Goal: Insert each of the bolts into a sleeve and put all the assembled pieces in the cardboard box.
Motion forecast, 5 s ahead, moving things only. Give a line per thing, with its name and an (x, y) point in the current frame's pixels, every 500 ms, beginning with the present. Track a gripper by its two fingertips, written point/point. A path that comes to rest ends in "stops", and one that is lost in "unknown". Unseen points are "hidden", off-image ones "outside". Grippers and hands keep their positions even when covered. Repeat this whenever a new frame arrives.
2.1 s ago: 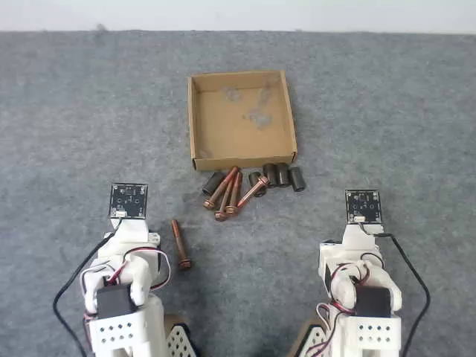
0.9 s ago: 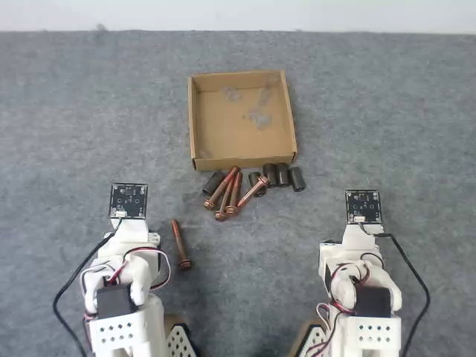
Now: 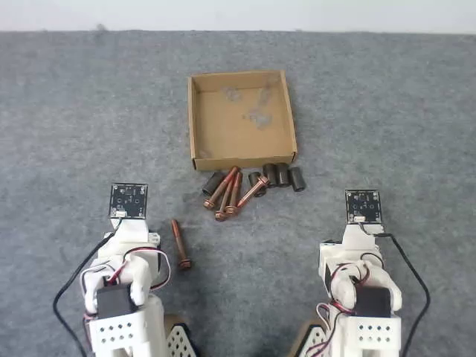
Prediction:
left gripper: (144, 242)/(150, 242) (144, 242)/(150, 242) (148, 233)/(154, 233) (155, 215)/(160, 216) (159, 208)/(164, 209) (147, 207)/(152, 208) (138, 208)/(144, 208) (137, 220)/(143, 220) (134, 227)/(141, 227) stops
right gripper: (330, 242)/(336, 242) (330, 242)/(336, 242) (329, 242)/(335, 242) (328, 239)/(334, 239) (329, 221)/(335, 221) (330, 192)/(336, 193) (328, 204)/(334, 204) (316, 197)/(323, 196) (297, 178)/(311, 176) (290, 177)/(308, 173) (292, 178)/(309, 175)

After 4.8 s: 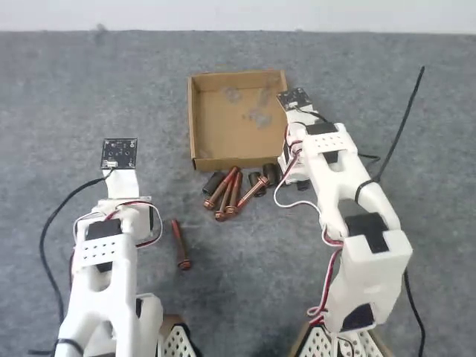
black sleeve: (300, 179) (302, 181) (325, 194) (331, 208) stops
left gripper: (134, 227)/(141, 227) (134, 227)/(141, 227) (136, 227)/(142, 227) (143, 228)/(150, 230) (147, 230)/(159, 242) (164, 236)/(179, 258) (182, 233)/(194, 253) (183, 236)/(191, 252) (185, 237)/(190, 250) (190, 232)/(195, 244) (195, 227)/(200, 238)
right gripper: (291, 178)/(309, 174) (294, 178)/(309, 176) (317, 192)/(333, 190) (323, 205)/(339, 203) stops

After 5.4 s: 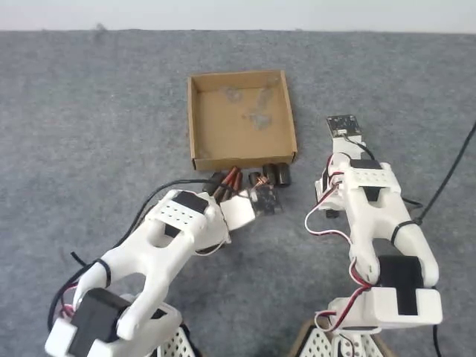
copper bolt: hidden (175, 227) (165, 220) (161, 218) (162, 218) (161, 217) (147, 211) stops
black sleeve: (331, 206) (331, 206) (331, 206) (331, 206) (331, 206) (331, 206) hidden hidden hidden (296, 114) (265, 157)
copper bolt: (225, 199) (213, 193) stops
black sleeve: (213, 183) (207, 176) stops
left gripper: (199, 223)/(204, 233) (174, 213)/(184, 217) (162, 207)/(172, 209) (157, 204)/(167, 205) (158, 204)/(168, 205) (158, 204)/(168, 205) (142, 198)/(152, 198) stops
right gripper: (323, 203)/(339, 202) (323, 203)/(339, 202) (323, 203)/(339, 202) (323, 203)/(339, 202) (323, 203)/(339, 202) (323, 203)/(339, 202) (324, 186)/(341, 184) (324, 139)/(340, 137) (307, 119)/(324, 116) (287, 113)/(304, 109) (257, 158)/(273, 152)

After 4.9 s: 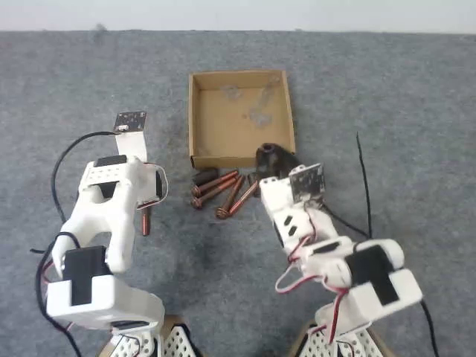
copper bolt: (147, 211) (147, 211) (151, 196) (166, 160) (180, 142) (186, 147) (183, 148) (189, 153) (194, 158) (199, 161) (204, 167)
black sleeve: (267, 151) (256, 179) (250, 181) (241, 185) (231, 188) (218, 188) (207, 184) (210, 188) (212, 191) (214, 193) (219, 190)
left gripper: (142, 198)/(152, 198) (142, 198)/(152, 198) (147, 183)/(156, 183) (159, 147)/(170, 146) (171, 128)/(182, 127) (176, 133)/(188, 132) (172, 135)/(184, 133) (178, 141)/(190, 139) (184, 147)/(196, 145) (188, 151)/(200, 150) (194, 156)/(205, 155)
right gripper: (259, 152)/(275, 147) (248, 181)/(264, 175) (243, 184)/(259, 176) (233, 188)/(248, 179) (225, 192)/(238, 182) (212, 193)/(225, 183) (201, 190)/(215, 179) (204, 193)/(217, 183) (206, 196)/(219, 186) (208, 197)/(221, 187) (212, 196)/(225, 186)

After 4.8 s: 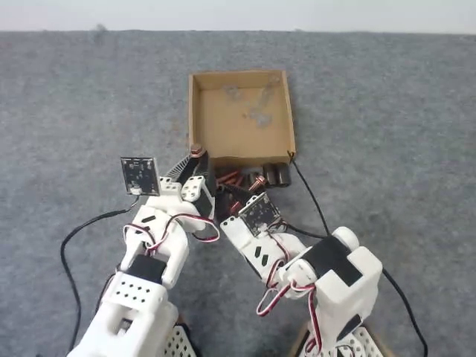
copper bolt: (202, 165) (207, 170) (210, 170) (213, 170) (217, 171) (221, 173) (227, 175) (232, 178) (235, 181) (235, 182) (241, 181)
black sleeve: (218, 190) (219, 190) (219, 190) hidden hidden hidden hidden (233, 179) (235, 179) (235, 180) (241, 179)
left gripper: (191, 155)/(203, 153) (197, 158)/(209, 158) (199, 160)/(211, 159) (203, 160)/(215, 160) (207, 162)/(219, 162) (211, 164)/(224, 165) (214, 169)/(231, 171) (216, 174)/(238, 177) (216, 176)/(243, 179) (212, 169)/(239, 170) (179, 173)/(195, 173)
right gripper: (211, 196)/(225, 186) (213, 196)/(226, 186) (213, 196)/(226, 186) (215, 196)/(228, 187) (218, 192)/(231, 183) (221, 187)/(234, 178) (224, 185)/(238, 175) (227, 183)/(241, 173) (230, 183)/(244, 173) (230, 184)/(244, 174) (235, 182)/(250, 173)

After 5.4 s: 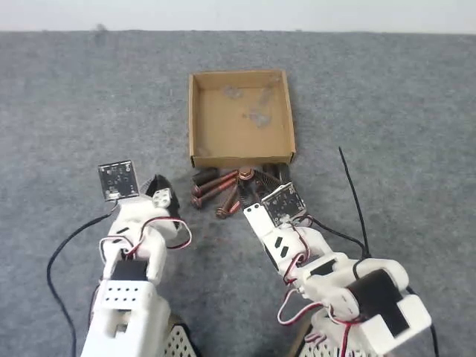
copper bolt: (246, 181) (272, 139) (269, 109) (265, 112) hidden (279, 139) stops
black sleeve: (246, 178) (272, 135) (269, 104) (263, 106) hidden hidden (276, 135) stops
left gripper: (153, 177)/(159, 176) (145, 188)/(151, 187) (147, 188)/(153, 187) (148, 188)/(154, 187) (149, 188)/(154, 187) (149, 188)/(154, 187) (149, 188)/(154, 187) (149, 188)/(154, 187) (152, 189)/(158, 187) stops
right gripper: (239, 181)/(254, 172) (264, 137)/(281, 130) (261, 106)/(278, 100) (256, 108)/(272, 102) (262, 118)/(277, 113) (268, 131)/(285, 127) (278, 143)/(298, 140) (283, 160)/(303, 158) (282, 166)/(301, 164) (278, 171)/(297, 169) (274, 176)/(293, 174)

